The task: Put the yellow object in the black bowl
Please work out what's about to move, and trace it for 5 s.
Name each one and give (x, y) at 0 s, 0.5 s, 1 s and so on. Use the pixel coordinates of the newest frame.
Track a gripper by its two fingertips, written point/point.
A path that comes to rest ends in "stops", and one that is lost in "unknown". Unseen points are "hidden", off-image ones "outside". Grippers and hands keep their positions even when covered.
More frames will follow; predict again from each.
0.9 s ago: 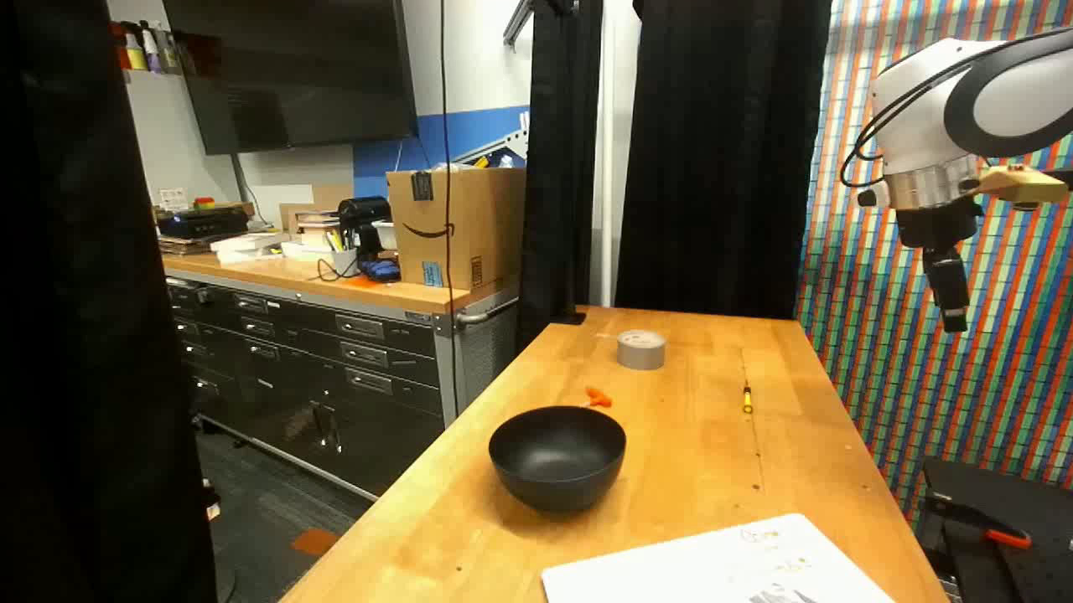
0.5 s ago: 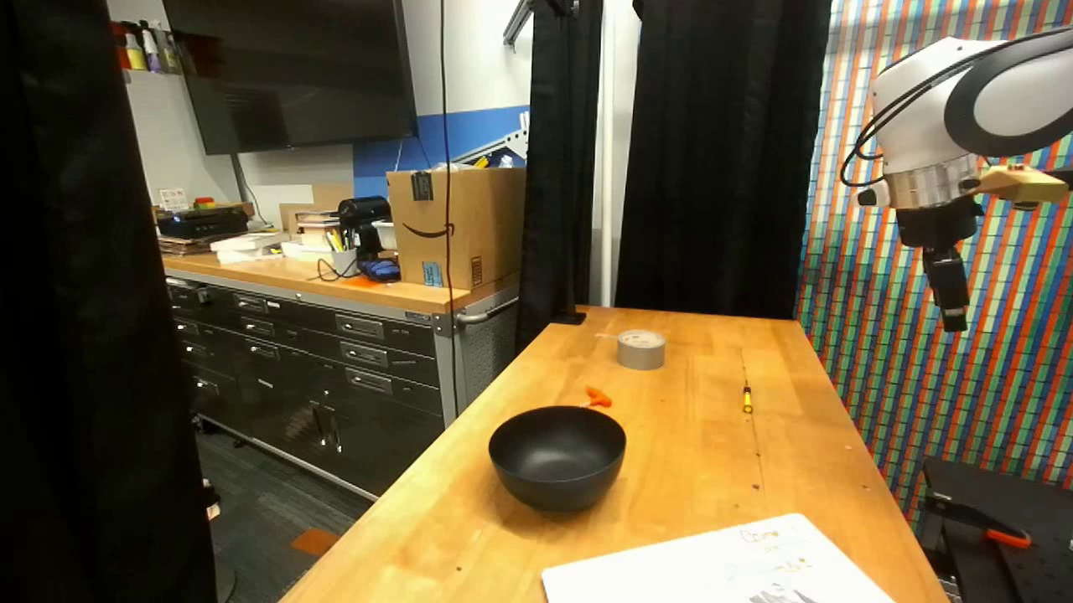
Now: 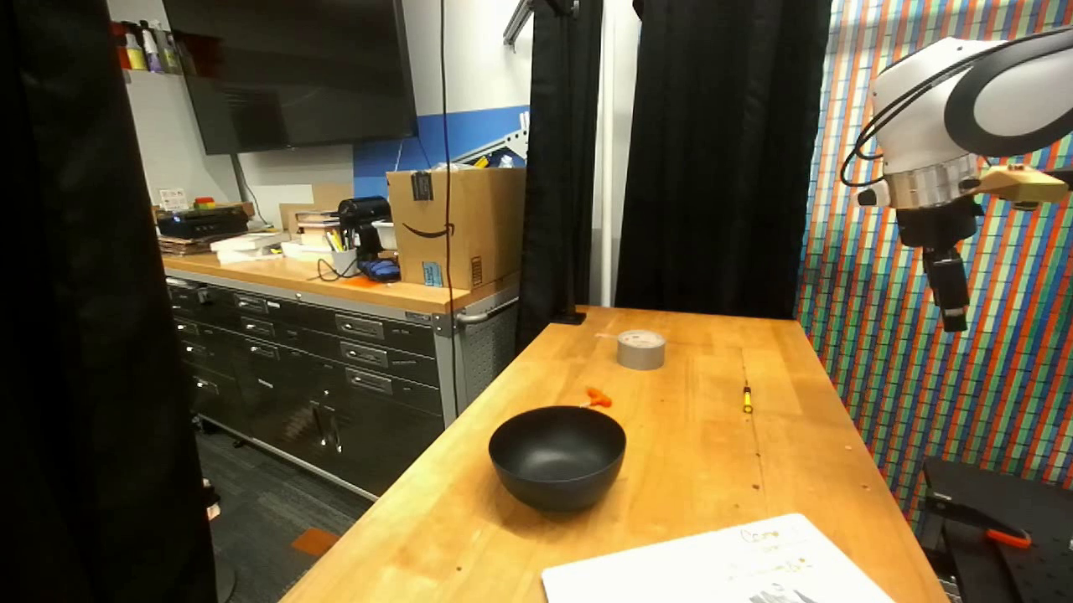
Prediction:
yellow and black screwdriver: (748, 397) (748, 397) (748, 397) (748, 397) (748, 397) (748, 397) (748, 397) (748, 397) (748, 397) (733, 394) (725, 392)
gripper: (945, 303)/(956, 329) (944, 305)/(954, 330) (936, 312)/(928, 324) (898, 324)/(854, 323) (854, 339)/(784, 330) (812, 359)/(745, 346) (789, 393)/(726, 378) (776, 415)/(718, 400) (768, 420)/(713, 405) (742, 413)/(714, 405) (729, 409)/(717, 406)

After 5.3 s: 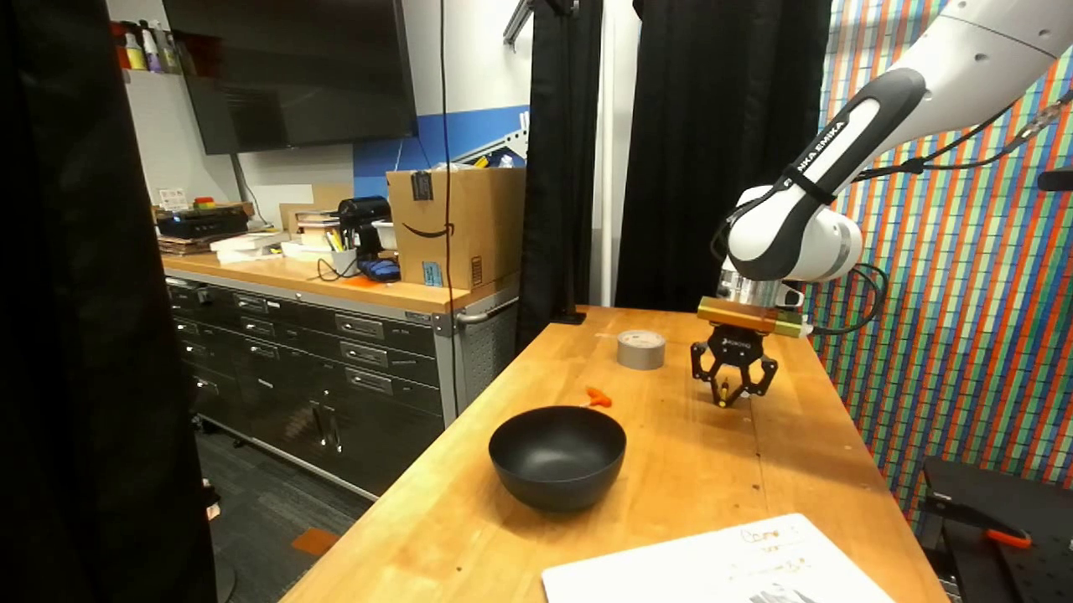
yellow and black screwdriver: (724, 392) (724, 366) (723, 337) (709, 353) (684, 372) (639, 390) (602, 412) (588, 418) (575, 425) (572, 429) (552, 467)
gripper: (729, 409)/(717, 406) (733, 379)/(720, 377) (729, 348)/(715, 346) (718, 368)/(703, 368) (697, 386)/(682, 387) (648, 401)/(633, 404) (607, 430)/(592, 433) (587, 438)/(572, 442) (587, 438)/(572, 442) (588, 438)/(573, 442) (607, 436)/(563, 449)

